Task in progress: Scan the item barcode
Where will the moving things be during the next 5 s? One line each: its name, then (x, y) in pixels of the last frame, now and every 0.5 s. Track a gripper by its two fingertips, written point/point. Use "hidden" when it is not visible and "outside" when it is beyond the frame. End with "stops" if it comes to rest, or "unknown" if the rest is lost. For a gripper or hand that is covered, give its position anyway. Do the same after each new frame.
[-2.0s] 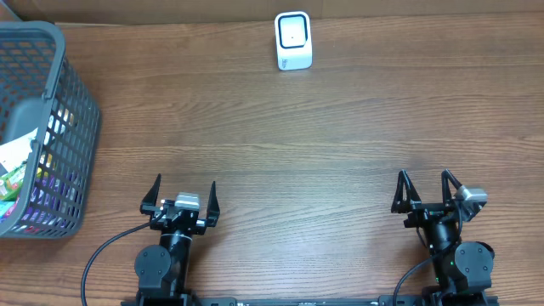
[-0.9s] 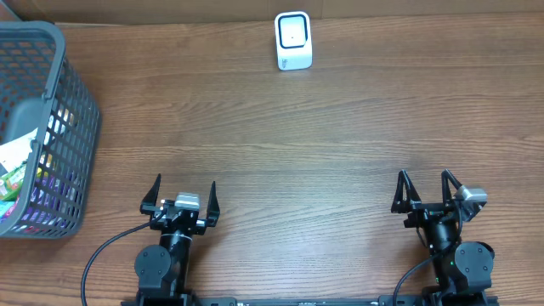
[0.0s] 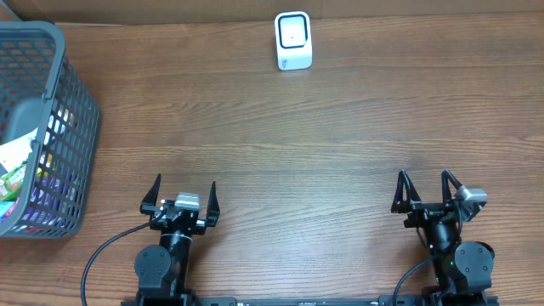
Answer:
robot's left gripper: (164, 175)/(210, 183) (164, 175)/(210, 183) (164, 175)/(210, 183) (164, 175)/(210, 183) (164, 175)/(210, 183) (164, 175)/(210, 183) (162, 174)/(209, 180) (161, 144)/(211, 154) (177, 105)/(224, 119) (180, 85)/(226, 95) (127, 64)/(178, 51)

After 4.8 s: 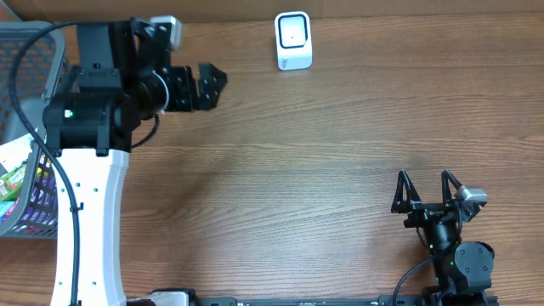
white tube with gold cap: (28, 143) (28, 143) (28, 143) (28, 143) (28, 143) (29, 141) (31, 138) (31, 135) (29, 128) (22, 123) (36, 94)
green and yellow pouch: (24, 174) (24, 174) (24, 174) (24, 174) (24, 174) (24, 174) (24, 174) (24, 174) hidden hidden (39, 175)
robot's left gripper: (173, 75)/(220, 75) (20, 96)/(67, 55) outside outside outside/(21, 104) (25, 147)/(59, 128) (21, 136)/(62, 126) (32, 129)/(69, 127) (46, 124)/(46, 124) (28, 114)/(28, 114) outside

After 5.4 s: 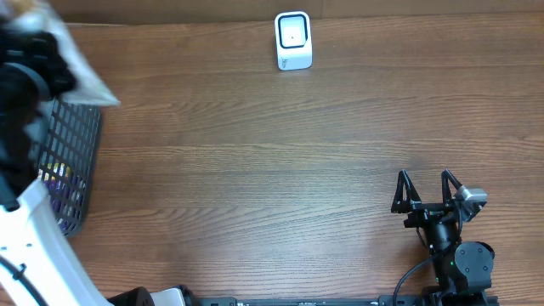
white tube with gold cap: (65, 58) (135, 110) (206, 163) stops
purple packet: (42, 199) (42, 199) (42, 199) (42, 199) (42, 199) (42, 199) (42, 199) (42, 197) (30, 170) (3, 105) (103, 90)
robot's left gripper: (63, 45)/(63, 45) (184, 109)/(185, 109) (200, 146)/(208, 143) (176, 94)/(198, 88) outside/(16, 104) outside (3, 222)/(19, 178) (31, 225)/(39, 207) (26, 209)/(26, 209) outside (98, 77)/(98, 76)

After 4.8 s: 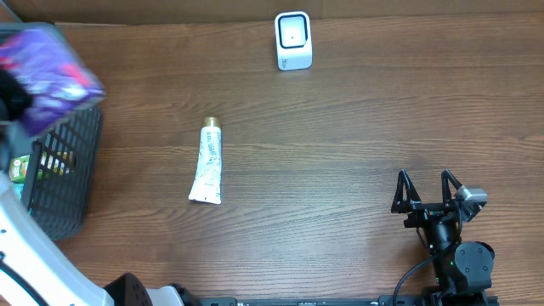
purple packet: (48, 80) (187, 106) (258, 155) (257, 160) stops
green and yellow pouch: (41, 165) (41, 165) (41, 165) (41, 165) (41, 165) hidden hidden (41, 165) (41, 165) (45, 166) (54, 167)
robot's left gripper: (16, 78)/(16, 78) (178, 94)/(178, 95) (250, 138)/(250, 138) (232, 151)/(256, 148) (189, 78)/(237, 75) outside/(22, 68) outside (20, 178)/(37, 139) (43, 191)/(59, 154) (57, 175)/(66, 157) (66, 161)/(66, 161)

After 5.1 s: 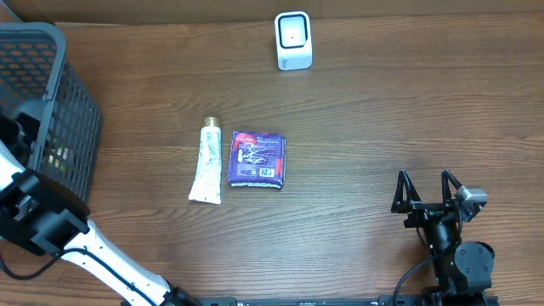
green and yellow pouch: (56, 167) (58, 175) (58, 175) (58, 175) (57, 175) (52, 174) (32, 154) (10, 81) (92, 115) (174, 150) (184, 159)
robot's left gripper: (52, 150)/(53, 150) outside outside/(5, 114) (12, 175)/(35, 149) (49, 191)/(72, 171) (62, 183)/(64, 182) (17, 155)/(18, 154) (6, 69)/(8, 68) (147, 101)/(149, 100) (187, 160)/(189, 160) (178, 164)/(199, 162)

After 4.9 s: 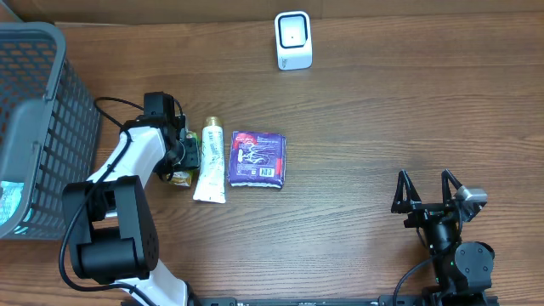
teal packet: (10, 203) (10, 203) (10, 203) (10, 203) hidden hidden hidden hidden hidden (63, 63) (242, 116)
robot's left gripper: (178, 165)/(198, 163) (134, 82)/(163, 78) outside outside (3, 211)/(29, 188) (2, 222)/(31, 201) (3, 212)/(35, 195) (21, 202)/(21, 202) (2, 121)/(2, 121) (60, 38)/(60, 38) (264, 77)/(264, 77)

